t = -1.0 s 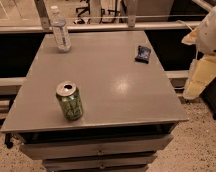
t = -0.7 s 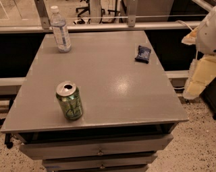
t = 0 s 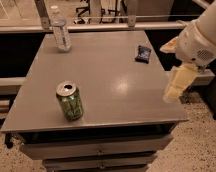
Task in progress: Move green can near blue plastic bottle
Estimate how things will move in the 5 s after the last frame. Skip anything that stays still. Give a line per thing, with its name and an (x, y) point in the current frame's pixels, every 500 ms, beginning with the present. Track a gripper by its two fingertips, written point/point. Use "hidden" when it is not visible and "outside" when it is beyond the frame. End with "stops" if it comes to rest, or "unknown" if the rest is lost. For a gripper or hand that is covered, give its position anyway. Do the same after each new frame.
green soda can: (70, 100) (70, 100) (70, 100) (70, 100) (70, 100) (73, 98) (82, 92) (91, 85) (113, 69) (113, 63) (106, 58)
robot gripper: (160, 49)/(167, 100) (135, 59)/(144, 107) (109, 68)/(122, 113) (88, 76)/(103, 118) (76, 82)/(90, 119) (72, 84)/(84, 116) (83, 80)/(90, 106) (93, 76)/(97, 97) (116, 61)/(117, 79) (116, 55)/(116, 74) (109, 51)/(109, 69)

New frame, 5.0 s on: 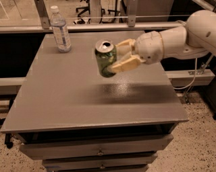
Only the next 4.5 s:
green soda can: (106, 58) (100, 48) (94, 37) (89, 30) (86, 33) (81, 38) (76, 40) (76, 38) (75, 37) (77, 39)
robot gripper: (109, 51)/(109, 69) (103, 41)/(102, 57) (96, 32)/(95, 45) (91, 27)/(90, 38) (88, 30)/(86, 40) (83, 33)/(81, 43) (78, 35)/(75, 45) (77, 33)/(75, 42) (76, 32)/(74, 42) (86, 27)/(78, 50)

